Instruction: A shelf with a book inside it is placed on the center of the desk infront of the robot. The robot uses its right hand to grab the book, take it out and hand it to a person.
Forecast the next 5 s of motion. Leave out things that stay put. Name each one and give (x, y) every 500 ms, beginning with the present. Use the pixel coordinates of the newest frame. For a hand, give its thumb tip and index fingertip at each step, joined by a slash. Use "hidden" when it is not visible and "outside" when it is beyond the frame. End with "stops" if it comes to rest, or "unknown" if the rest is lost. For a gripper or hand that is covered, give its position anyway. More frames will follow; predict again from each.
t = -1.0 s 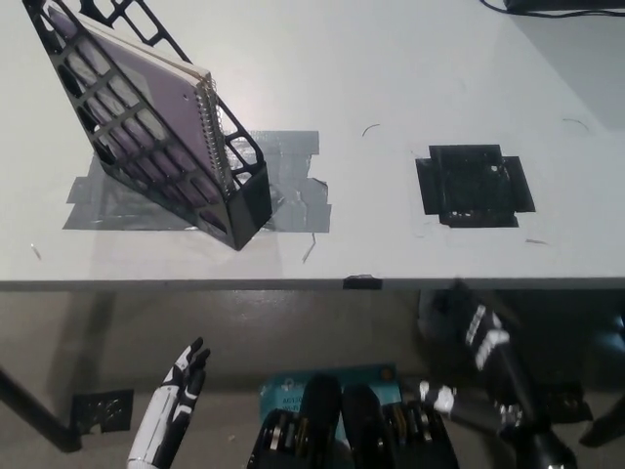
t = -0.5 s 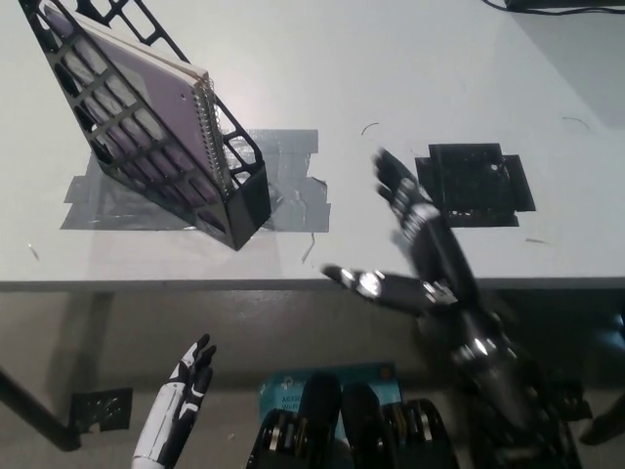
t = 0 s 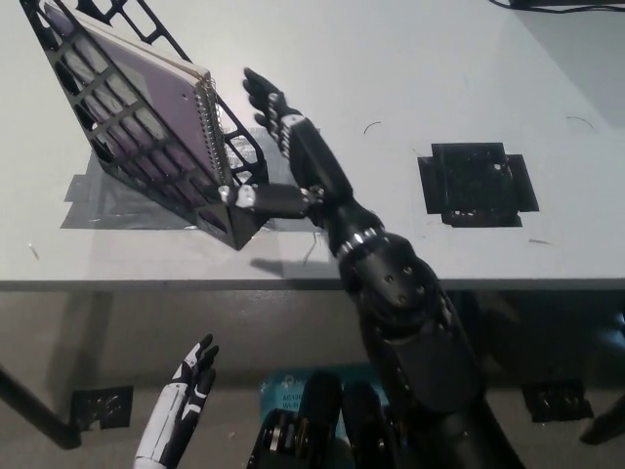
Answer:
left robot hand: (214, 369)/(211, 334) (215, 367)/(213, 333) (217, 364)/(215, 330) (217, 364)/(215, 329) (218, 363)/(217, 326) (219, 360)/(218, 323) (221, 355)/(220, 318) (223, 352)/(223, 315) (224, 352)/(224, 315) (226, 350)/(226, 314) (228, 340)/(228, 304)
right robot hand: (202, 191)/(245, 69) (176, 166)/(219, 46) (160, 167)/(205, 50) (155, 157)/(204, 43) (155, 116)/(218, 11) (154, 117)/(215, 0) (145, 146)/(197, 29) (141, 164)/(188, 54) (141, 168)/(188, 59) (156, 139)/(187, 57) (166, 120)/(188, 54)

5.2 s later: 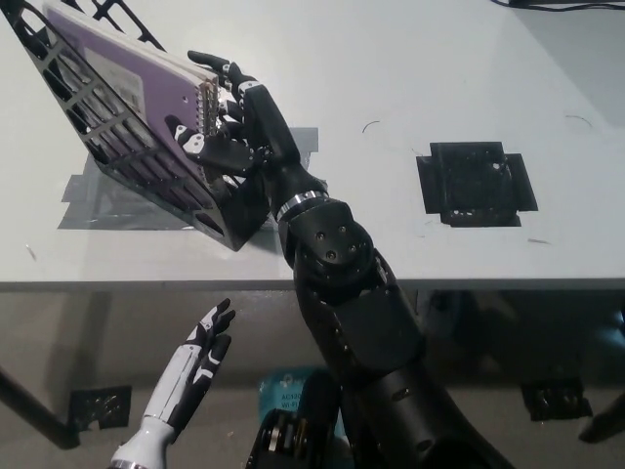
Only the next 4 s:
purple spiral notebook: (146, 112) (147, 110) (150, 74) (206, 43) (317, 66) (375, 131) (389, 182) hidden hidden
left robot hand: (228, 335)/(228, 299) (231, 327)/(231, 292) (235, 322)/(235, 287) (240, 321)/(240, 285) (241, 322)/(242, 285) (238, 330)/(238, 293) (233, 339)/(232, 304) stops
right robot hand: (167, 118)/(188, 54) (168, 116)/(186, 54) (172, 46)/(200, 0) (236, 0)/(269, 0) (358, 0)/(401, 0) (460, 0)/(470, 0) (522, 0)/(479, 0) (558, 5)/(503, 0) (493, 185)/(474, 141)

